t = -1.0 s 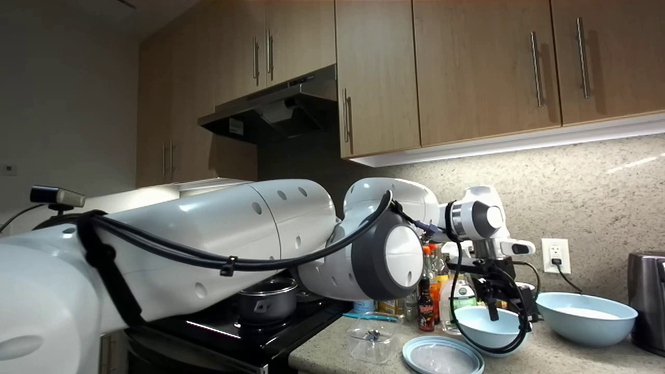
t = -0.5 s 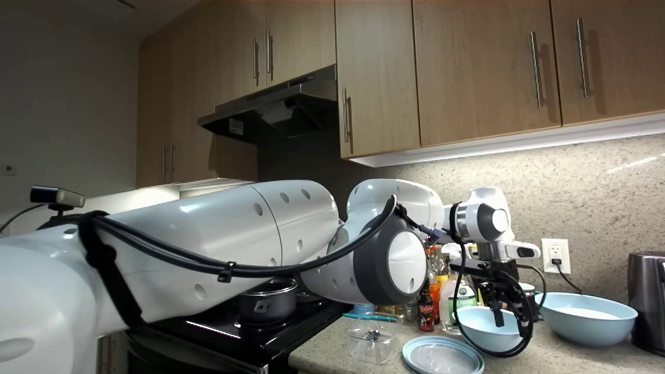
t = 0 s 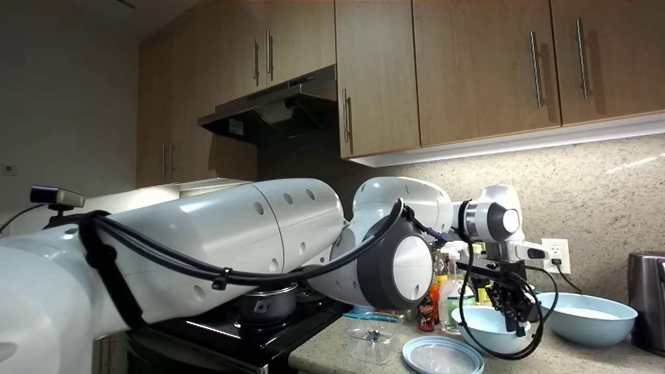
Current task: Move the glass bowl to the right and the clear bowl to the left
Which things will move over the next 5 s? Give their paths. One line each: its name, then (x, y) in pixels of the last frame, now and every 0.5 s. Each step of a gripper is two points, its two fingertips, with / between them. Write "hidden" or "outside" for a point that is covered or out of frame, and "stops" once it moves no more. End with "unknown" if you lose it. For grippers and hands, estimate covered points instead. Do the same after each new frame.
small light blue bowl: (490, 330) (490, 330) (490, 330) (491, 331) (506, 336) (523, 342) (532, 347) (541, 352) (541, 354) (538, 355) (530, 357)
gripper: (521, 336)/(512, 332) (522, 336)/(512, 332) (529, 343)/(504, 331) (530, 351)/(507, 339) (532, 351)/(525, 347) (546, 350)/(544, 349) (555, 353)/(553, 352) (561, 357)/(559, 356) (562, 358)/(560, 357) (555, 356)/(554, 355) (551, 363)/(546, 361)

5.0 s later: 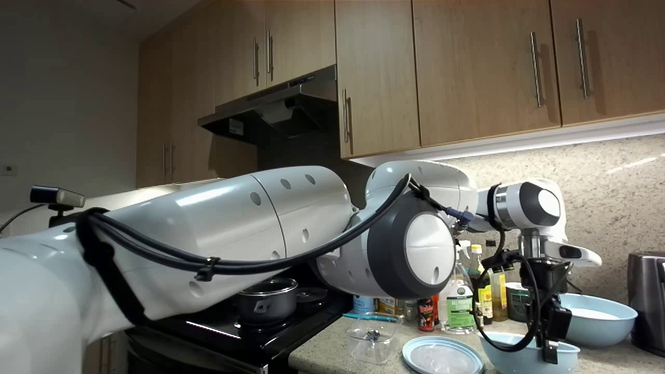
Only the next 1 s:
gripper: (551, 363)/(546, 361) (553, 373)/(537, 368) (591, 326)/(566, 323)

